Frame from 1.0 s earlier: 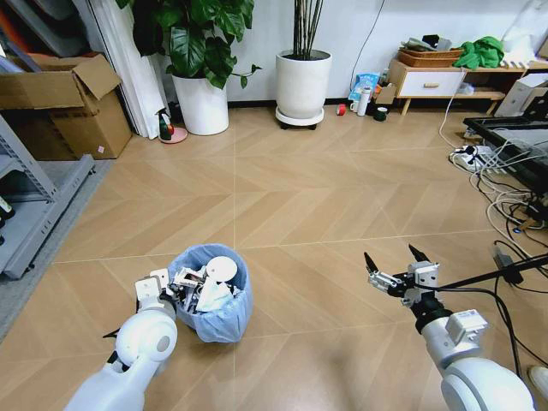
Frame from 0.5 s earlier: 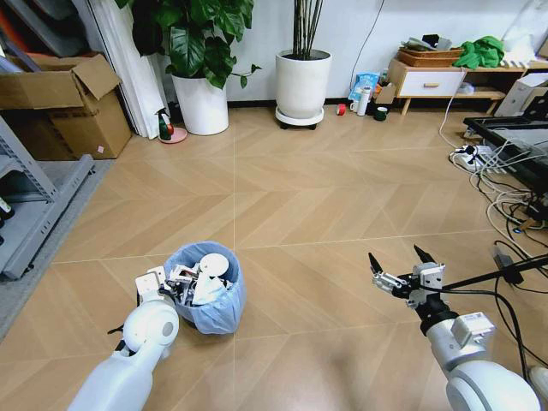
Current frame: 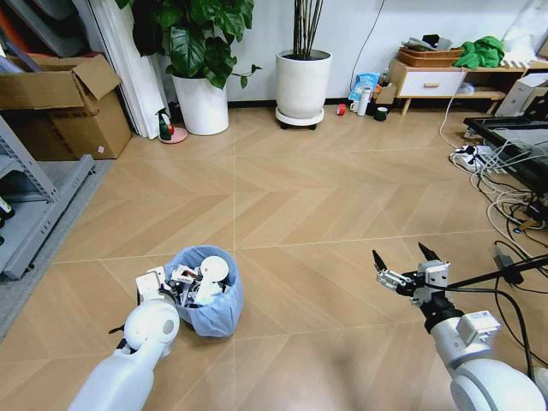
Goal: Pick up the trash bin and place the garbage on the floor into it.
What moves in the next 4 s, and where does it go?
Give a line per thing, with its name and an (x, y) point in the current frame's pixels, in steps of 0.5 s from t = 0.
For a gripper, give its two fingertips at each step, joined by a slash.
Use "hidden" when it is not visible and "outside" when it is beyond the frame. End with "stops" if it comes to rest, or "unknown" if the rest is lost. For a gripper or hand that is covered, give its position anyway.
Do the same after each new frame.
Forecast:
trash bin with blue liner: (203, 290) (201, 289) (200, 289) (200, 289) (190, 289) (184, 289) stops
robot's left gripper: (167, 285)/(172, 283) (156, 288)/(180, 279) (141, 269)/(178, 261) (137, 267)/(179, 264) (139, 271)/(181, 267) (141, 275)/(184, 271) (157, 265)/(199, 263) (159, 272)/(200, 268) (158, 272)/(200, 268)
robot's right gripper: (416, 245)/(376, 252) (420, 241)/(380, 248) (433, 243)/(392, 247) (432, 246)/(391, 251) (429, 246)/(389, 251) (432, 242)/(391, 246) (476, 220)/(429, 220) (486, 227)/(436, 226) (487, 227)/(436, 226)

